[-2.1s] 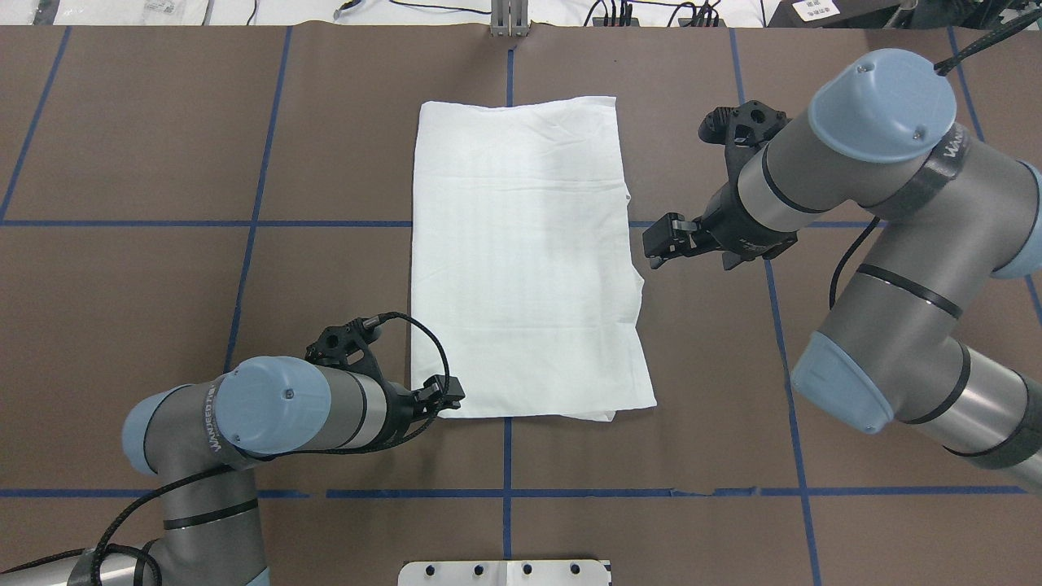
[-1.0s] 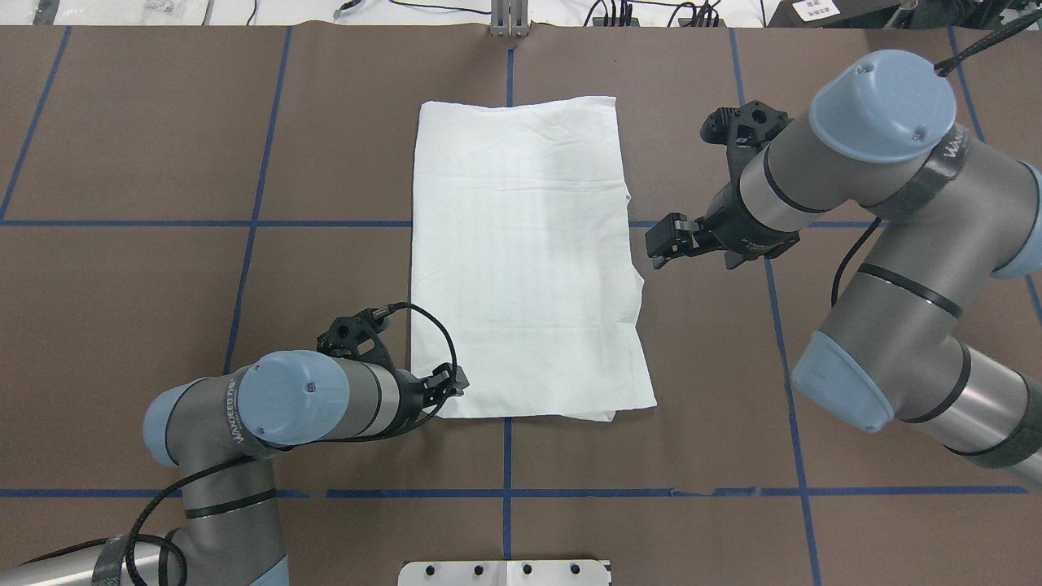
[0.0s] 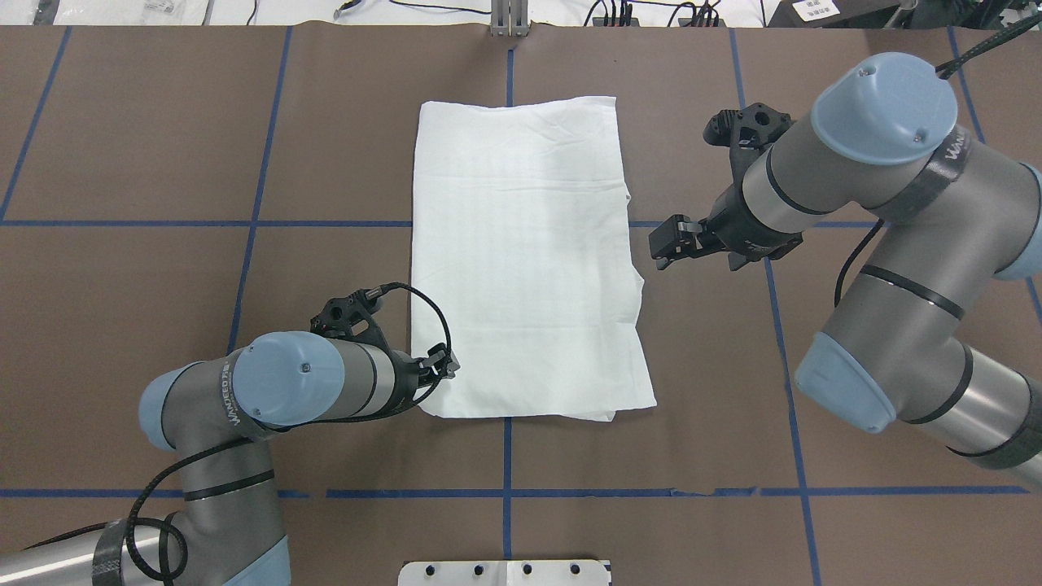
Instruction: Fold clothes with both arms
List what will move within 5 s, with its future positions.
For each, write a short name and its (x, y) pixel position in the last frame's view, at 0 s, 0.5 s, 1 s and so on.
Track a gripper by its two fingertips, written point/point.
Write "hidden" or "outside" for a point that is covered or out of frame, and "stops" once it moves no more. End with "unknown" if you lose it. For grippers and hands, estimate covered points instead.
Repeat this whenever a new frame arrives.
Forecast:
robot's left gripper: (414, 392)/(450, 371) (418, 394)/(454, 373) (423, 395)/(457, 375) (436, 390)/(449, 382) (445, 388)/(447, 386) stops
robot's right gripper: (660, 263)/(727, 264) (663, 264)/(729, 264) (663, 264)/(729, 264) (662, 263)/(729, 263) (660, 263)/(726, 264) (628, 279)/(695, 299) (572, 316)/(626, 359) (585, 341)/(634, 384) (586, 368)/(636, 409) (586, 378)/(636, 418) (582, 392)/(632, 430)

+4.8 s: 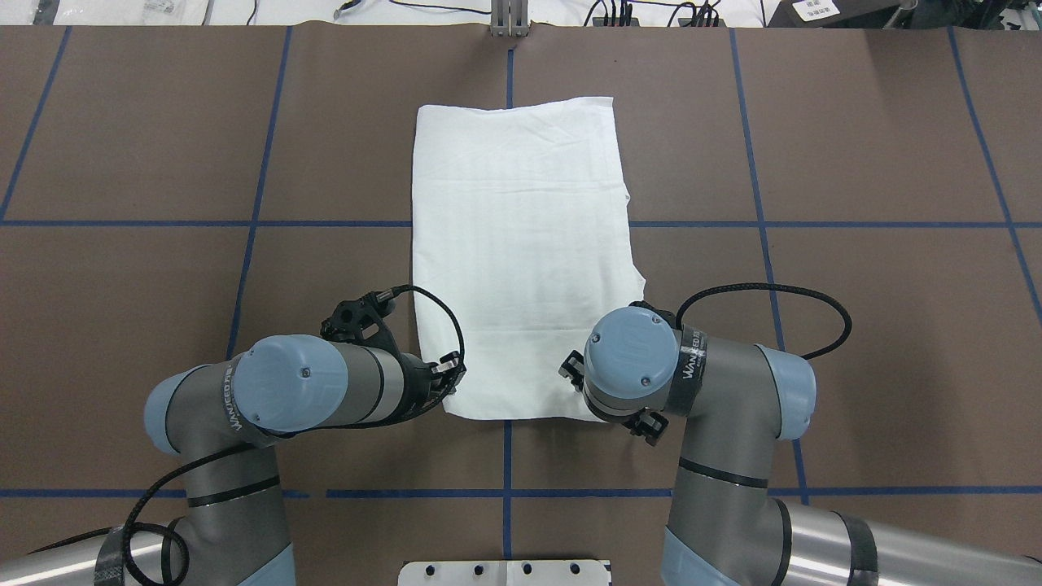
white cloth garment: (526, 260) (526, 260) (526, 260) (526, 260) (528, 261) (529, 263) (530, 265) (528, 282) (521, 323) (514, 338) (512, 324)
robot's left gripper: (448, 387)/(450, 386) (448, 387)/(450, 386) (449, 387)/(451, 386) (448, 387)/(451, 386) (447, 387)/(450, 386) (447, 387)/(449, 386) (448, 387)/(450, 385) (449, 391)/(451, 390) (447, 472)/(450, 470) (427, 488)/(430, 486) (453, 378)/(455, 376)
robot's right gripper: (584, 388)/(634, 426) (581, 393)/(631, 431) (585, 392)/(635, 430) (588, 394)/(638, 431) (592, 401)/(624, 426) (600, 411)/(604, 415) (588, 404)/(592, 407) (589, 410)/(593, 413) (585, 458)/(590, 460) (585, 435)/(589, 438) (575, 347)/(579, 350)

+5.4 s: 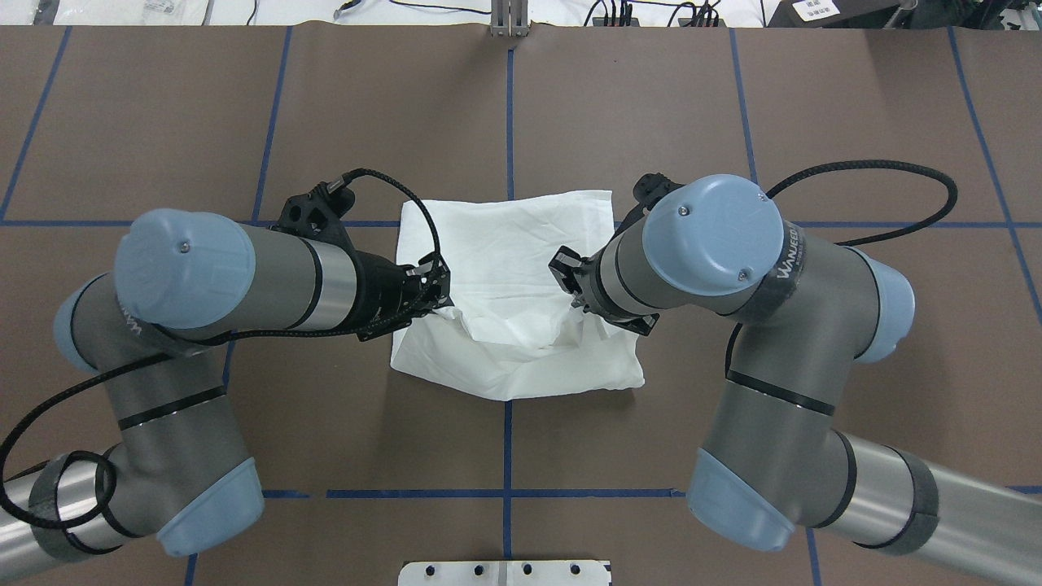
white cloth garment: (513, 298) (510, 290) (508, 283) (504, 271) (502, 263) stops
robot's left gripper: (445, 302)/(448, 300) (439, 260)/(442, 258) (436, 240)/(438, 238) (439, 210)/(441, 208) (435, 204)/(438, 201) (407, 197)/(439, 155) (325, 177)/(368, 135) (268, 169)/(315, 133) (258, 175)/(305, 140) stops
robot's right gripper: (578, 301)/(582, 304) (561, 249)/(564, 252) (560, 213)/(563, 216) (550, 200)/(553, 203) (551, 199)/(555, 203) (532, 178)/(572, 211) (514, 194)/(569, 221) (529, 182)/(585, 203) (552, 171)/(597, 205) (544, 164)/(586, 198) (554, 178)/(580, 198)

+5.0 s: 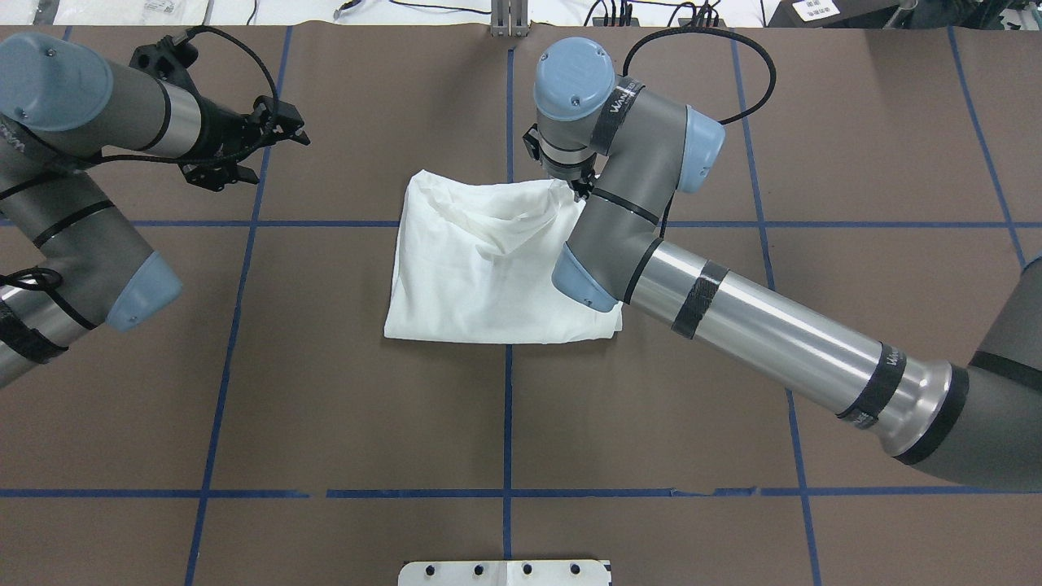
robot's left gripper: (258, 176)/(305, 141) (258, 175)/(305, 140) (258, 174)/(305, 139) (259, 174)/(305, 139) (260, 172)/(307, 137) (251, 161)/(299, 127) (162, 117)/(216, 93) outside/(28, 73) outside outside outside
robot's right gripper: (554, 178)/(580, 198) (561, 186)/(564, 189) (577, 178)/(577, 179) (610, 179)/(611, 180) (613, 174)/(634, 192) (626, 121)/(673, 151) (754, 46)/(819, 61) (977, 40)/outside outside outside outside

